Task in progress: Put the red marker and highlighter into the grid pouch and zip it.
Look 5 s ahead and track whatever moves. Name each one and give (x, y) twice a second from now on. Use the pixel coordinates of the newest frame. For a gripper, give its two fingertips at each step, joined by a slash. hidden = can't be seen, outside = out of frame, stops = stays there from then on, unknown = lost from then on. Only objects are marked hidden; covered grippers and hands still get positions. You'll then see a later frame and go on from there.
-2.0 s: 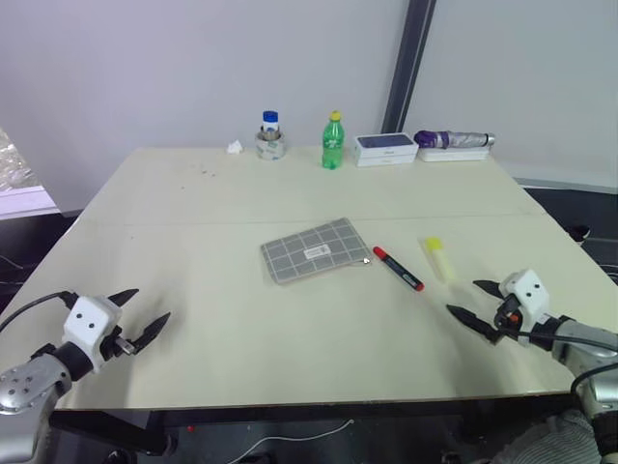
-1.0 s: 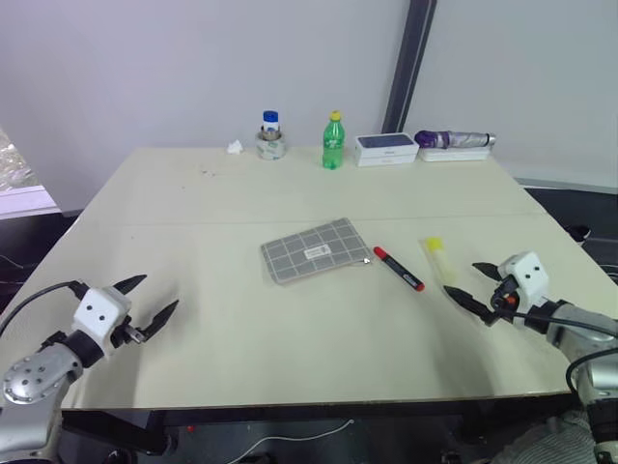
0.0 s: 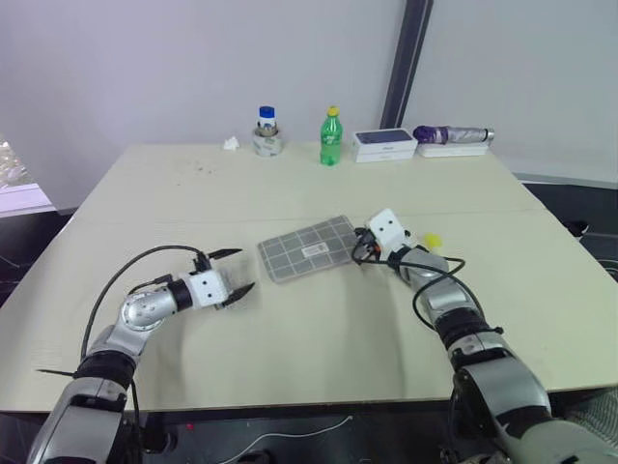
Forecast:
gray grid pouch: (315, 249) (315, 249) (312, 248) (307, 245) (302, 245) (297, 251) (295, 228) (295, 227) (296, 243) (296, 264) (310, 264)
left gripper: (242, 249)/(255, 282) (260, 250)/(268, 283) (276, 250)/(279, 280) (287, 258)/(285, 266) (282, 257)/(281, 265) (270, 260)/(270, 269) (267, 240)/(267, 249) (267, 239)/(267, 248) (271, 258)/(271, 267) (273, 282)/(275, 290) (286, 281)/(287, 291)
right gripper: (346, 246)/(353, 230) (348, 251)/(357, 233) (347, 255)/(356, 236) (346, 256)/(354, 237) (344, 256)/(357, 236) (346, 260)/(376, 245) (334, 261)/(364, 252) (334, 250)/(354, 246) (323, 270)/(332, 267) (305, 295)/(308, 292) (279, 311)/(282, 303)

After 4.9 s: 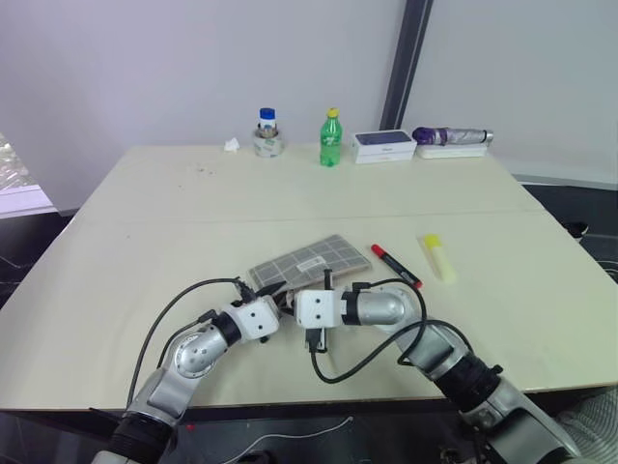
gray grid pouch: (310, 265) (308, 263) (298, 259) (295, 258) (295, 257) (297, 253) (299, 253) (302, 253) (298, 254) (305, 260) (307, 268)
yellow highlighter: (439, 257) (439, 257) (439, 257) (439, 257) (441, 257) (388, 243) (347, 274) (339, 278) (340, 271) (332, 271) (323, 278)
left gripper: (287, 281)/(288, 291) (284, 279)/(285, 289) (274, 275)/(273, 284) (270, 273)/(269, 283) (270, 271)/(269, 282) (273, 266)/(272, 277) (274, 266)/(274, 276) (278, 269)/(278, 280) (281, 274)/(281, 284) stops
right gripper: (280, 307)/(282, 304) (277, 325)/(283, 301) (330, 299)/(352, 261) (412, 254)/(451, 242) (431, 263)/(448, 252) (390, 258)/(403, 247) (354, 290)/(366, 277) (344, 293)/(355, 279) (341, 282)/(352, 270) (338, 283)/(343, 267) (331, 288)/(331, 271)

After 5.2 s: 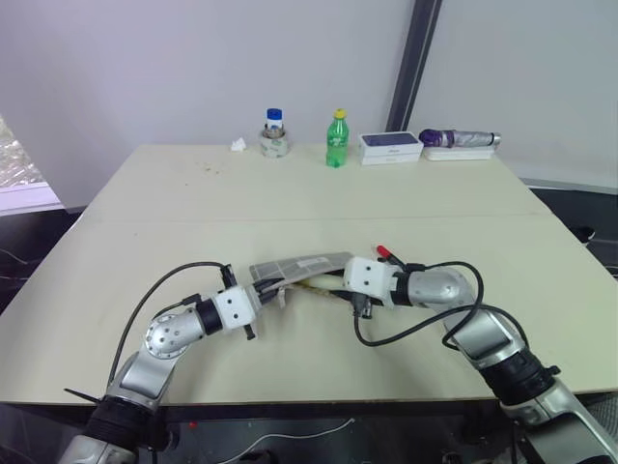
gray grid pouch: (307, 271) (311, 268) (314, 267) (317, 271) (319, 274) (320, 274) (324, 274) (326, 276) (325, 277) (319, 280) (313, 271)
red and black marker: (402, 268) (402, 268) (402, 268) (402, 268) (400, 258) (391, 248) (369, 289) (373, 299) (356, 291) (317, 289) (311, 277)
left gripper: (285, 278)/(282, 288) (284, 276)/(281, 287) (280, 270)/(278, 282) (280, 270)/(278, 281) (282, 273)/(280, 283) (283, 273)/(281, 284) (289, 273)/(287, 284) (293, 278)/(290, 288) (296, 284)/(293, 295) (291, 287)/(288, 297) (281, 280)/(279, 291)
right gripper: (328, 291)/(326, 274) (329, 298)/(332, 265) (339, 294)/(350, 252) (366, 279)/(388, 247) (391, 267)/(411, 252) (395, 261)/(402, 253) (382, 302)/(385, 291) (388, 310)/(389, 298) (369, 298)/(363, 287) (331, 299)/(329, 282) (338, 312)/(343, 267)

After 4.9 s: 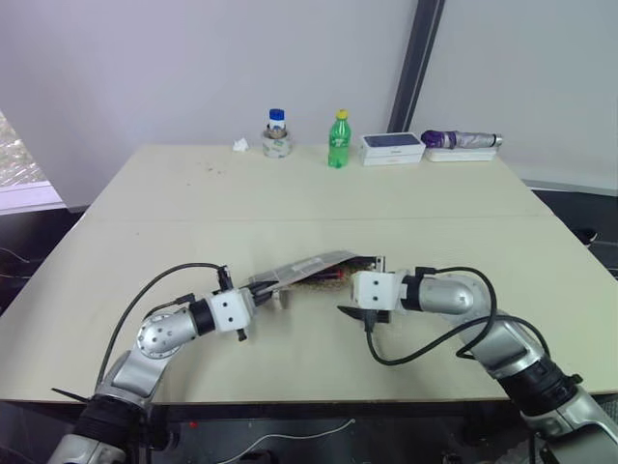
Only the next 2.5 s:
gray grid pouch: (311, 272) (322, 269) (340, 273) (345, 273) (333, 272) (325, 265)
left gripper: (279, 281)/(276, 292) (290, 277)/(288, 288) (307, 280)/(305, 290) (313, 277)/(310, 288) (307, 278)/(304, 289) (288, 262)/(290, 270)
right gripper: (337, 306)/(341, 261) (341, 335)/(353, 293) (302, 328)/(321, 293) (284, 322)/(306, 291) (342, 298)/(347, 293) (388, 290)/(392, 286)

